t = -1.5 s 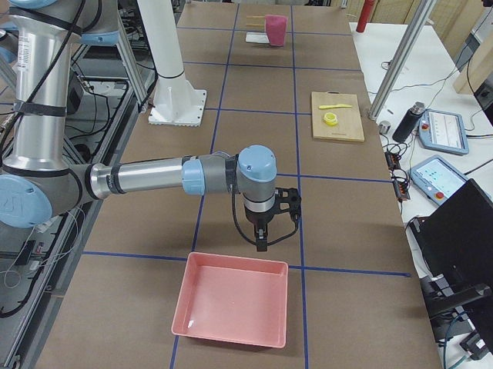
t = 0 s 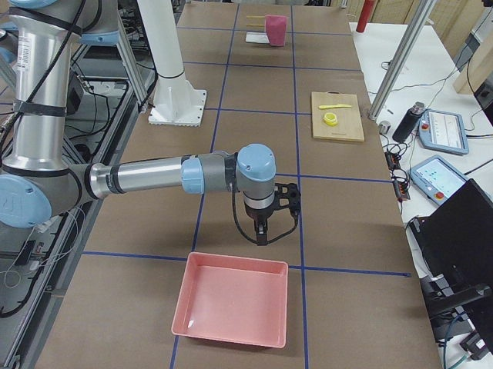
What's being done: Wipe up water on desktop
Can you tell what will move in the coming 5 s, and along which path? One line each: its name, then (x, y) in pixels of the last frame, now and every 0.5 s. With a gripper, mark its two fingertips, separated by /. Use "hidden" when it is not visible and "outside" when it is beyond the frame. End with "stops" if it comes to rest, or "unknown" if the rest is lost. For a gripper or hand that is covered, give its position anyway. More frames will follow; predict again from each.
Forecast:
robot's left gripper: outside outside outside outside (285, 4)/(283, 10) (279, 15)/(277, 19) (274, 18)/(273, 20) (273, 19)/(273, 20) (273, 19)/(273, 19) (274, 19)/(274, 19) (277, 15)/(277, 15)

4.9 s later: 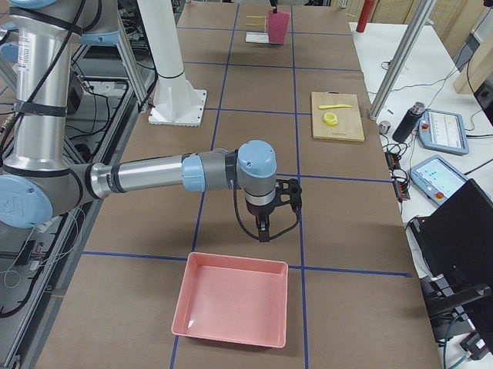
pink cloth: (278, 26) (286, 24) (293, 22) (299, 23) (302, 26) (301, 34) (299, 42) (297, 51) (293, 51) (291, 51) (289, 54)
robot's left gripper: (276, 16)/(276, 16) (280, 14)/(280, 14) (289, 12)/(289, 12) (299, 10)/(299, 10) (302, 15)/(302, 15) (301, 24)/(301, 24) (299, 32)/(299, 31) (297, 36)/(298, 36) (295, 36)/(295, 35) (293, 36)/(293, 36) (290, 39)/(290, 39)
robot's right gripper: (262, 211)/(264, 238) (268, 201)/(272, 227) (270, 193)/(275, 218) (276, 171)/(278, 195) (289, 137)/(287, 158) (290, 98)/(287, 118) (283, 79)/(280, 98) (276, 70)/(273, 90) (271, 64)/(267, 83) (266, 66)/(265, 85) (263, 75)/(268, 89)

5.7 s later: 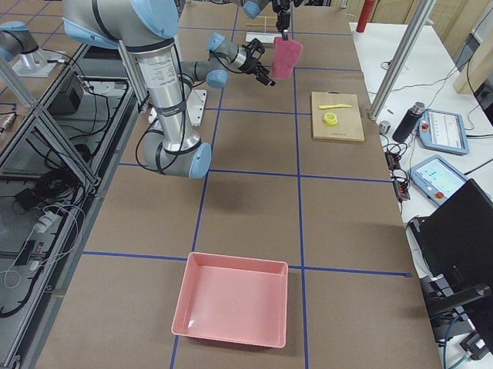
pink cloth: (286, 57) (283, 59) (284, 60) (286, 61) (288, 62) (288, 62) (286, 62) (285, 62) (284, 62) (285, 62) (281, 72)
robot's left gripper: (287, 42)/(287, 42) (282, 45)/(282, 44) (282, 45)/(282, 45) (284, 45)/(284, 45) (289, 48)/(289, 48) (288, 47)/(288, 47) (285, 48)/(286, 48) (283, 47)/(283, 47) (283, 48)/(283, 48) (290, 45)/(290, 45) (297, 42)/(300, 39)
robot's right gripper: (269, 74)/(274, 85) (271, 73)/(276, 83) (272, 74)/(276, 82) (271, 72)/(276, 82) (269, 71)/(274, 82) (270, 72)/(274, 83) (273, 73)/(275, 79) (275, 76)/(275, 76) stops

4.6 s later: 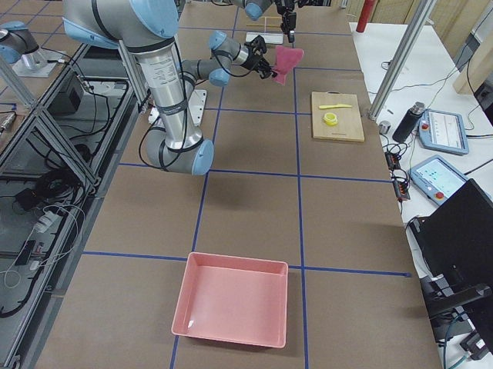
pink cloth: (286, 62) (279, 75) (275, 83) (277, 82) (278, 82) (281, 86) (285, 94) (283, 105) (274, 118) (266, 132) (260, 130)
robot's left gripper: (293, 43)/(293, 43) (297, 42)/(301, 38) (305, 24)/(309, 21) (315, 13)/(313, 18) outside/(308, 7) outside outside stops
robot's right gripper: (276, 75)/(276, 76) (275, 73)/(275, 74) (276, 75)/(276, 75) (279, 77)/(279, 77) (279, 75)/(279, 76) (280, 71)/(280, 72) (285, 77)/(285, 77) (285, 111)/(285, 111) (267, 133)/(267, 133) (258, 134)/(258, 134) (259, 120)/(259, 120)

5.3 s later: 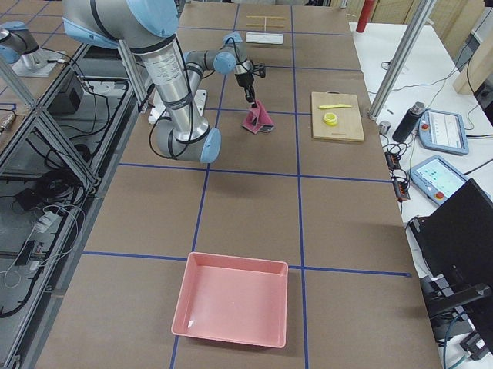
pink cloth: (258, 119) (256, 115) (256, 119) (259, 143) (262, 163) (261, 144) (259, 126) (260, 124) (263, 135) (266, 146) (270, 155)
robot's right gripper: (255, 107)/(255, 108) (252, 98)/(252, 98) (250, 120)/(250, 121) (257, 149)/(257, 149) (261, 174)/(262, 174) (266, 154)/(266, 154) (263, 117)/(263, 117) (258, 100)/(258, 100) (258, 117)/(257, 117) (258, 146)/(258, 147) (265, 175)/(265, 175)

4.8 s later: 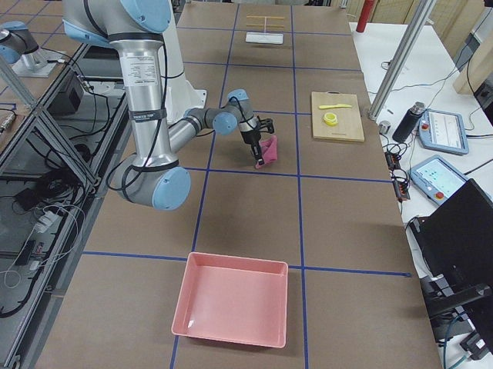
pink cloth: (267, 151) (274, 158) (280, 166) (282, 182) (277, 205) (263, 242) (248, 279) (238, 305) stops
robot's right gripper: (262, 163)/(262, 163) (269, 173)/(269, 173) (278, 156)/(278, 156) (286, 164)/(286, 164) (270, 207)/(270, 208) (239, 270)/(239, 271) (229, 287)/(229, 288) (239, 278)/(240, 289) (264, 246)/(263, 276) (260, 254)/(259, 282) (259, 256)/(258, 284)

